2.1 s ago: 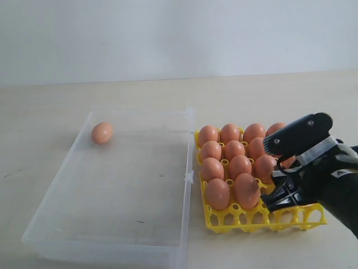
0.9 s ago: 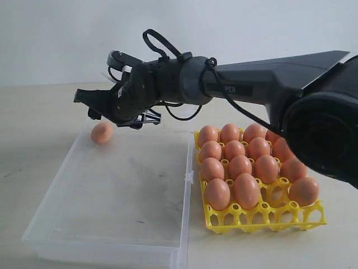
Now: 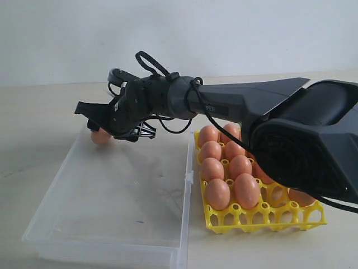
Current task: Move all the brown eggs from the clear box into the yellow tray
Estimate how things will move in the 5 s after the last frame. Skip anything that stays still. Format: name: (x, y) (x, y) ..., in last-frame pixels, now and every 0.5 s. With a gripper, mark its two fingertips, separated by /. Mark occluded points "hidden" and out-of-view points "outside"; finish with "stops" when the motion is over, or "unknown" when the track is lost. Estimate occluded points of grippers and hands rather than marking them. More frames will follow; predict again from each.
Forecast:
brown egg: (102, 133) (102, 133) (105, 133) (168, 135) (259, 137) (274, 161) (274, 178) (275, 189) (276, 193) stops
robot's right gripper: (94, 126)/(120, 135) (93, 123)/(118, 131) (95, 129)/(117, 135) (134, 103)/(157, 95) (252, 138)/(280, 123) (266, 167)/(293, 153) (264, 181)/(289, 166) (270, 171)/(296, 156) (303, 96)/(305, 95) outside outside

